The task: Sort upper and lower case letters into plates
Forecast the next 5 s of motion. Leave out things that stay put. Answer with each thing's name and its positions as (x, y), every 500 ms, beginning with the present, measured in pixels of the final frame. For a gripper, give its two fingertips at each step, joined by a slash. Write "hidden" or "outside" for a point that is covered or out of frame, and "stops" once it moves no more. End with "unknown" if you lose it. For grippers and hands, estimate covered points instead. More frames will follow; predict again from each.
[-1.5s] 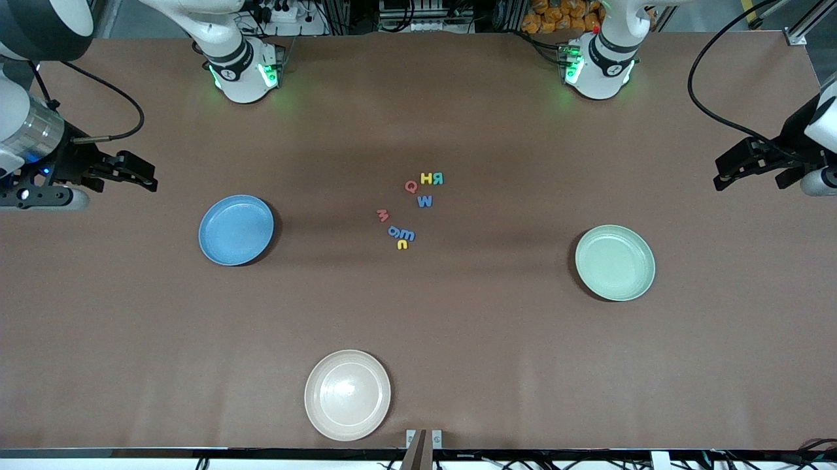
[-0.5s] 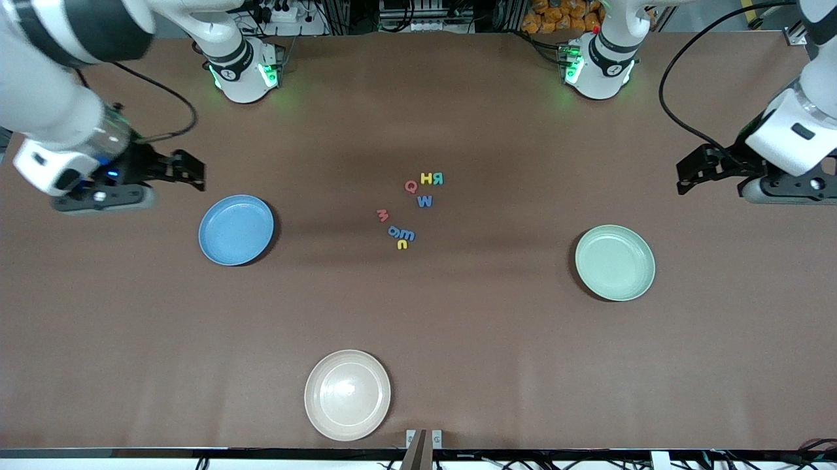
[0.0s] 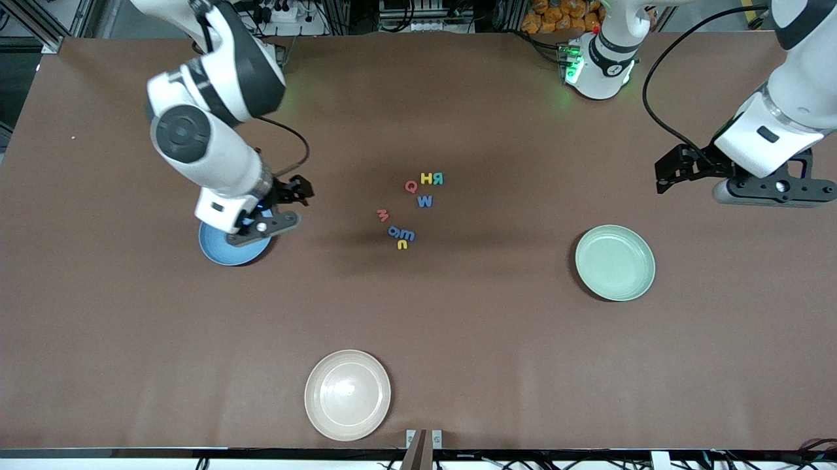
robot's left gripper: (660, 190)/(714, 193) (632, 194)/(684, 198) (601, 194)/(651, 194) (587, 194)/(636, 192) (565, 195)/(611, 189) (552, 191)/(596, 182) (541, 189)/(582, 175) (539, 189)/(574, 168) (543, 196)/(574, 170) (552, 200)/(582, 173) (554, 202)/(584, 175)
robot's right gripper: (265, 216)/(305, 202) (319, 222)/(355, 208) (346, 215)/(379, 200) (353, 223)/(384, 209) (358, 222)/(390, 211) (363, 221)/(393, 209) (364, 220)/(394, 209) (365, 220)/(395, 210) (368, 220)/(393, 211) (376, 218)/(389, 214) (379, 218)/(388, 215)

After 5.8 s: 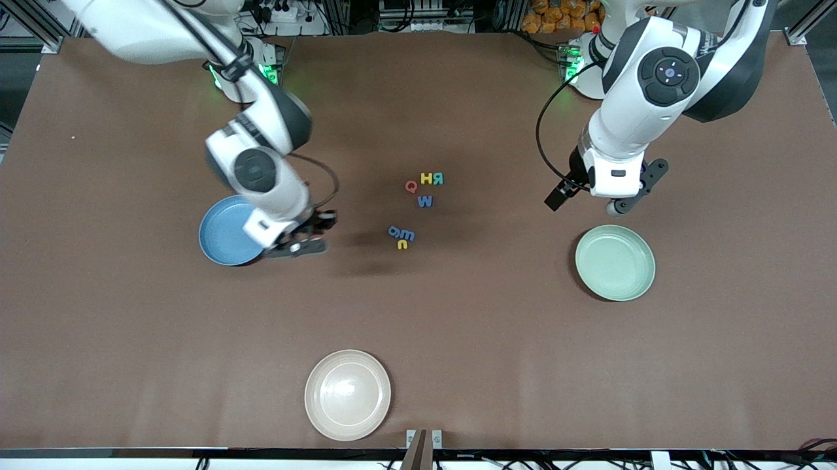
red lowercase letter w: (302, 236) hidden (237, 244) hidden hidden hidden (237, 244) stops
robot's left gripper: (553, 206)/(581, 177) (531, 206)/(560, 180) (482, 199)/(512, 176) (446, 201)/(473, 179) (431, 206)/(455, 182) (437, 214)/(456, 187) (438, 218)/(455, 189) (429, 217)/(441, 188) (429, 219)/(435, 190) (427, 215)/(427, 190) (426, 217)/(426, 196)
robot's right gripper: (310, 232)/(321, 230) (233, 245)/(243, 244) (227, 241)/(239, 240) (215, 245)/(250, 244) (237, 248)/(272, 250) (283, 264)/(320, 261) (305, 268)/(340, 262) (338, 268)/(372, 259) (317, 279)/(352, 272) stops

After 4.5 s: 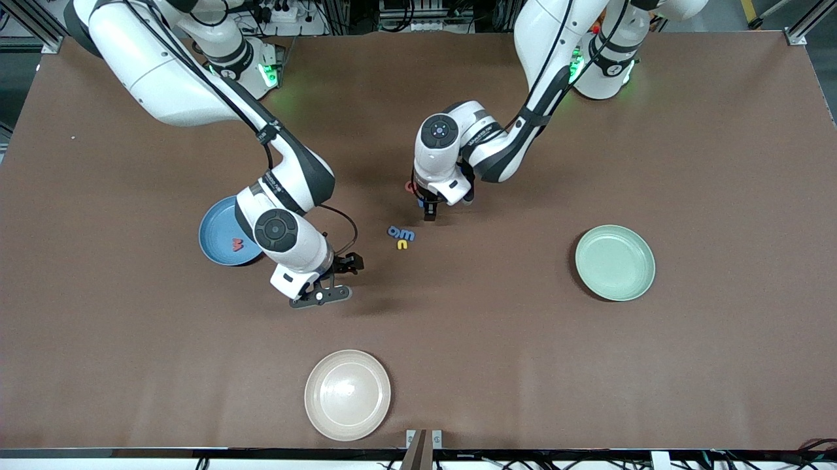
blue uppercase letter W: (425, 201) (425, 201) hidden hidden hidden hidden (430, 211) (472, 241) hidden hidden hidden
robot's left gripper: (427, 215)/(427, 190) (426, 217)/(426, 196) (424, 216)/(424, 194) (422, 216)/(422, 194) (422, 213)/(422, 191) (421, 209)/(421, 195) (422, 214)/(425, 202) (461, 245)/(467, 233) (534, 258)/(545, 248) (607, 258)/(621, 251) (624, 260)/(637, 254)
robot's right gripper: (318, 278)/(353, 271) (319, 278)/(353, 270) (319, 278)/(354, 270) (319, 277)/(354, 270) (319, 277)/(354, 270) (319, 277)/(354, 270) (318, 278)/(352, 271) (333, 274)/(367, 265) (364, 252)/(398, 246) (380, 247)/(413, 243) (379, 250)/(412, 246)

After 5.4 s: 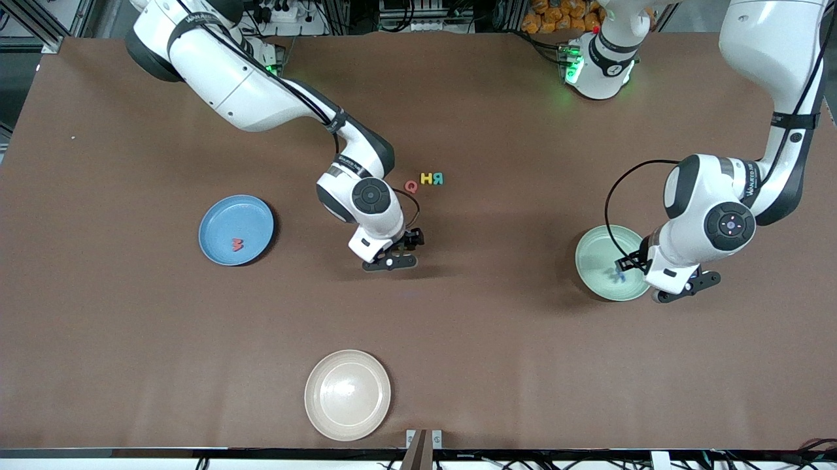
robot's left gripper: (623, 265)/(645, 257) (626, 266)/(665, 252) (656, 239)/(707, 231) (667, 217)/(722, 213) (671, 212)/(727, 209) (670, 212)/(726, 209) (655, 211)/(709, 210) (631, 208)/(685, 209) (589, 214)/(640, 217) (506, 204)/(552, 209) (450, 175)/(489, 185)
robot's right gripper: (380, 250)/(412, 246) (385, 251)/(407, 248) (393, 251)/(402, 251) (393, 252)/(401, 251) (382, 268)/(392, 267) (310, 270)/(320, 270) (259, 250)/(268, 249) (221, 243)/(231, 242) (222, 241)/(254, 238) (259, 241)/(295, 238) (316, 246)/(350, 236)

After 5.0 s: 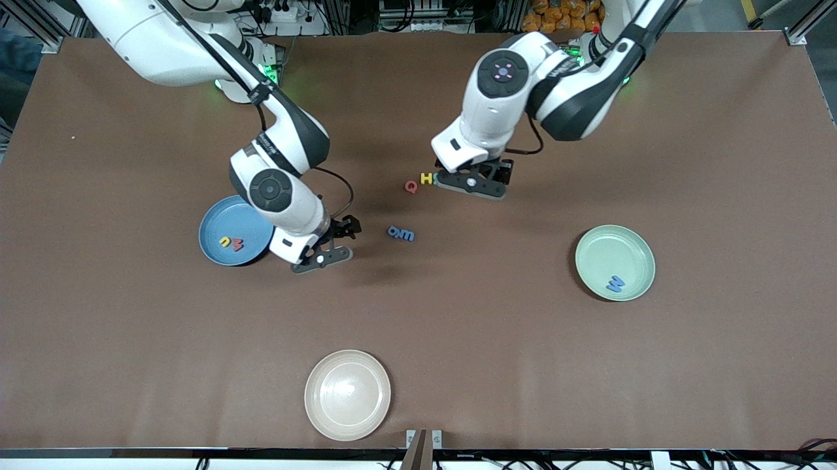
robot's left gripper: (450, 175)/(489, 185) (437, 157)/(471, 171) (436, 148)/(458, 173) (433, 149)/(446, 176) (434, 156)/(442, 179) (437, 162)/(443, 182) (437, 167)/(442, 185) (434, 167)/(439, 185) (435, 169)/(440, 186) (436, 175)/(439, 186) (472, 205)/(479, 216)
robot's right gripper: (316, 246)/(350, 236) (341, 253)/(373, 238) (358, 244)/(389, 228) (344, 251)/(376, 237) (327, 261)/(360, 250) (329, 259)/(363, 247) (329, 260)/(362, 248) (328, 260)/(362, 248) (328, 260)/(361, 248) (328, 260)/(362, 248) (335, 257)/(368, 244)

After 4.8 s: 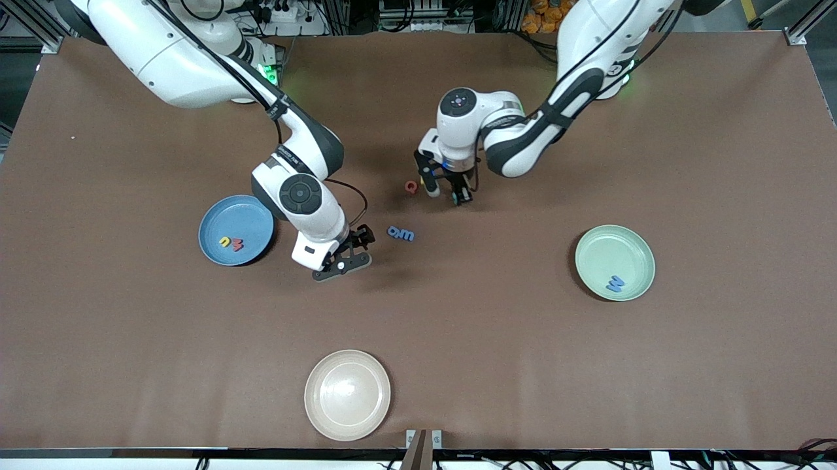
robot's left gripper: (454, 191)/(459, 202) (511, 223)/(523, 232) (583, 243)/(599, 248) (612, 243)/(627, 245) (621, 251)/(647, 253) (629, 247)/(674, 250) (642, 230)/(694, 233) (636, 223)/(688, 226) (616, 212)/(669, 219) (636, 217)/(690, 221) (679, 224)/(734, 224)
robot's right gripper: (330, 259)/(363, 247) (342, 255)/(375, 241) (362, 246)/(392, 230) (378, 237)/(406, 220) (382, 239)/(409, 221) (381, 241)/(409, 223) (382, 241)/(408, 224) (385, 239)/(406, 227) (391, 237)/(401, 231) (392, 236)/(401, 232) (369, 229)/(378, 226)

